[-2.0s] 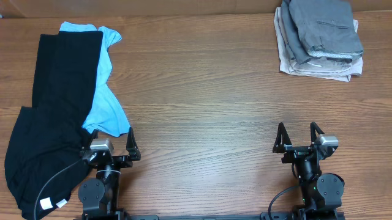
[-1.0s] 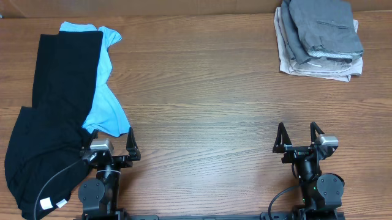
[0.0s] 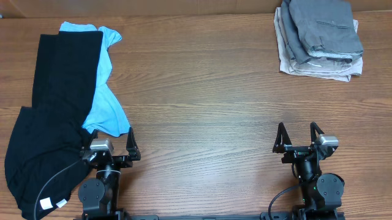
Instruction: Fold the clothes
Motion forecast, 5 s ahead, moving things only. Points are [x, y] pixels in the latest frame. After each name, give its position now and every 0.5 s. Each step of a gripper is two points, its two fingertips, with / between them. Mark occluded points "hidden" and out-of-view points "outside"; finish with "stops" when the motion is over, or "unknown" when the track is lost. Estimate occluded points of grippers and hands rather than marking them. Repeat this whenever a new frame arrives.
black T-shirt: [58, 121] [58, 121] [58, 121] [58, 121] [58, 121] [58, 121] [58, 121] [58, 121] [58, 121] [58, 121] [63, 116]
robot's left gripper: [97, 131]/[130, 128] [97, 131]/[130, 128] [97, 131]/[130, 128] [97, 131]/[130, 128] [97, 130]/[130, 128] [87, 113]/[124, 112] [76, 78]/[115, 76] [76, 77]/[110, 75] [68, 107]/[89, 103] [80, 113]/[85, 112] [80, 97]/[80, 97]
robot's right gripper: [281, 124]/[311, 124] [281, 124]/[311, 124] [281, 124]/[311, 124] [281, 124]/[311, 124] [280, 124]/[310, 124] [287, 120]/[320, 118] [278, 91]/[310, 92] [256, 88]/[281, 91] [255, 89]/[277, 91] stops

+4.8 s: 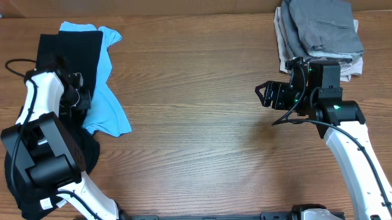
black T-shirt: [58, 121] [72, 108] [157, 87] [189, 82] [192, 81] [192, 81] [192, 81] [192, 81] [189, 77] [186, 72] [179, 47]
robot's left gripper: [83, 112]/[83, 112] [97, 56]/[97, 56] [191, 39]/[191, 39] [212, 41]/[239, 53] [105, 60]/[134, 56] [107, 86]/[127, 78] [119, 78]/[135, 73] [123, 81]/[138, 78] [128, 81]/[128, 81] [135, 10]/[135, 10] outside
robot's right gripper: [257, 90]/[276, 92] [259, 90]/[275, 93] [289, 99]/[304, 107] [299, 103]/[315, 112] [291, 102]/[307, 110] [278, 102]/[295, 107] [279, 100]/[295, 106] [279, 100]/[295, 106] [279, 100]/[295, 105] [268, 104]/[284, 108] [230, 104]/[245, 104]

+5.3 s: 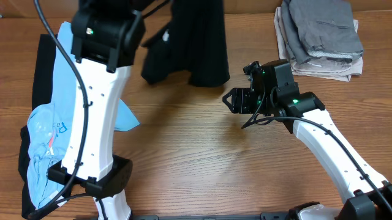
black T-shirt: [191, 42] [212, 48] [189, 61] [187, 64] [199, 61] [204, 79] [194, 88] [186, 89] [186, 89] [186, 92] [191, 88]
robot's right gripper: [224, 100]/[240, 100] [210, 96]/[225, 95] [176, 116]/[194, 109] [197, 79]/[216, 78] [229, 57]/[244, 61] [220, 78]/[235, 83] [213, 92]/[229, 97] [188, 108]/[208, 107] [206, 108]/[228, 106] [205, 121]/[220, 115] [226, 118]/[226, 118]

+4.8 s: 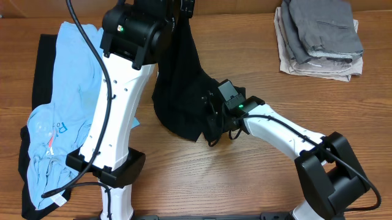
black T-shirt: [186, 92] [200, 81] [187, 100] [197, 100] [206, 100] [203, 100] stops
robot's left gripper: outside outside [67, 6]/[67, 6] [91, 14]/[91, 14] [96, 30]/[129, 31] [151, 24]/[182, 41] [223, 85]/[237, 114] [244, 122]/[250, 151] [243, 124]/[248, 149] [247, 141]/[248, 153] [245, 143]/[246, 145]
robot's right gripper: [214, 126]/[214, 126] [261, 89]/[261, 89] [282, 113]/[282, 113] [271, 98]/[271, 98] [228, 55]/[244, 55] [271, 47]/[303, 55] [336, 53]/[372, 71] [333, 54]/[368, 71] [332, 55]/[367, 72] [331, 59]/[366, 76] [330, 60]/[366, 76]

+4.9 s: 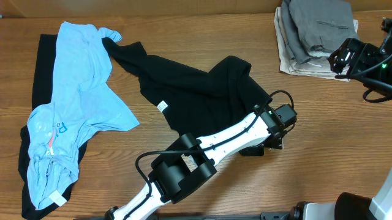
black T-shirt: [201, 100] [201, 99] [201, 89] [203, 84] [205, 79] [205, 79] [205, 79] [209, 80] [181, 99] [162, 118] [200, 112]
robot's left gripper: [245, 143]/[246, 146] [243, 135]/[243, 135] [221, 29]/[221, 29] outside outside outside outside outside outside outside [84, 2]/[84, 2]
robot's right gripper: [330, 60]/[366, 76] [330, 61]/[366, 76] [318, 58]/[349, 72] [245, 82]/[270, 84] [233, 104]/[251, 104] [231, 110]/[247, 110] [242, 109]/[245, 110] [274, 89]/[275, 89] [354, 61]/[354, 61] outside [332, 41]/[333, 41]

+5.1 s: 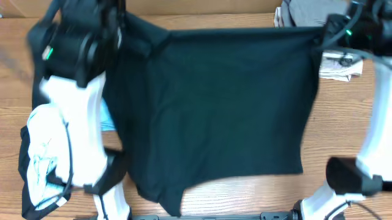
black T-shirt: [203, 104] [202, 75] [202, 87] [201, 90] stops
robot's left gripper: outside outside [123, 26]/[123, 26] [129, 42]/[129, 42] [118, 55]/[147, 58] [90, 24]/[129, 25] [92, 43]/[136, 45] [130, 113]/[162, 113] [164, 153]/[185, 156] [159, 152]/[179, 152] [165, 138]/[169, 138]
robot's right gripper: [323, 35]/[324, 35] [295, 21]/[296, 21] [293, 42]/[293, 42] [286, 66]/[286, 66] [275, 71]/[294, 75] [295, 55]/[319, 61] [308, 75]/[335, 86] [291, 103]/[312, 117] [287, 106]/[307, 119] [285, 107]/[304, 120] [284, 104]/[303, 117]

